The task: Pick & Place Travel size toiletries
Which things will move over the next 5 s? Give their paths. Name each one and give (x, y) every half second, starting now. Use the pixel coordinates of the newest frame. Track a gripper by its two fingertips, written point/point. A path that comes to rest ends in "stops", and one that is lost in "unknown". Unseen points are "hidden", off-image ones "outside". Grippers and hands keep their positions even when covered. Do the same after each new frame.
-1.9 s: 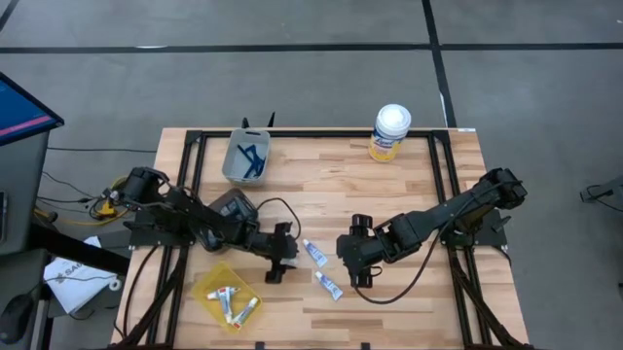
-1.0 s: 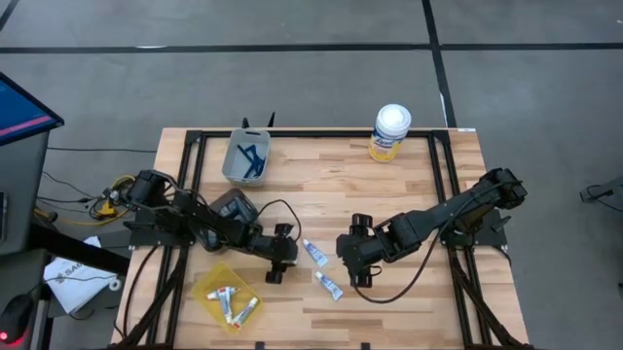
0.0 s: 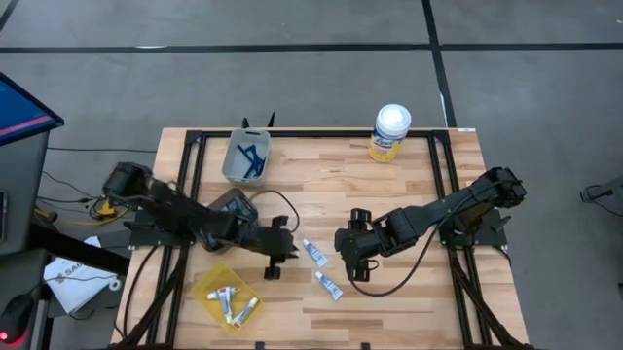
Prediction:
robot's left gripper: (299, 252)/(298, 256) (246, 288)/(244, 292) (246, 299)/(245, 304) (245, 302)/(243, 312) (266, 279)/(262, 295) (301, 220)/(299, 238) (312, 235)/(306, 251) (316, 231)/(311, 246) (311, 239)/(306, 253) (307, 242)/(304, 250) (306, 245)/(304, 249)
robot's right gripper: (342, 257)/(343, 238) (342, 257)/(344, 237) (341, 254)/(343, 235) (342, 254)/(343, 235) (346, 260)/(347, 240) (375, 242)/(373, 218) (408, 222)/(405, 206) stops

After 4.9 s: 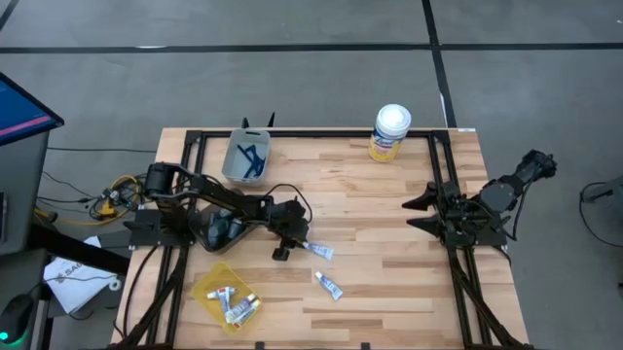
small toothpaste tube: (318, 250) (313, 245) (309, 239) (299, 240) (270, 265) (240, 289) (228, 306) (234, 304) stops
robot's left gripper: (306, 245)/(304, 249) (308, 248)/(307, 252) (297, 240)/(297, 244) (290, 239)/(289, 243) (262, 272)/(261, 276) (221, 299)/(219, 304) (217, 298)/(213, 312) (279, 266)/(277, 280) (319, 263)/(313, 276) (323, 265)/(314, 282) (324, 269)/(316, 284)
robot's right gripper: (407, 221)/(402, 207) (406, 220)/(402, 205) (395, 225)/(393, 212) (393, 208)/(393, 207) (388, 219)/(388, 217) stops

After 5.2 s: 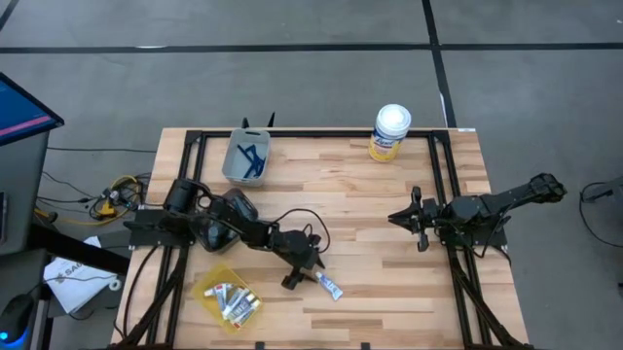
small toothpaste tube: (329, 286) (331, 286) (323, 284) (283, 286) (227, 302) stops
robot's left gripper: (324, 270)/(317, 283) (321, 275)/(319, 279) (322, 280)/(320, 282) (257, 282)/(256, 285) (207, 295)/(207, 299) (209, 297)/(208, 306) (200, 278)/(181, 285) (183, 248)/(164, 259) (195, 260)/(177, 271) (202, 254)/(188, 268) (226, 235)/(216, 249)

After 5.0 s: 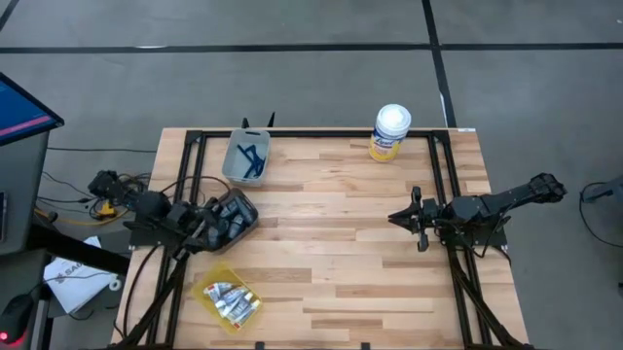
robot's left gripper: (226, 235)/(216, 249) (233, 243)/(223, 256) (235, 244)/(225, 258) (237, 246)/(228, 260) (238, 247)/(229, 260) (238, 243)/(230, 256) (241, 232)/(234, 246) stops

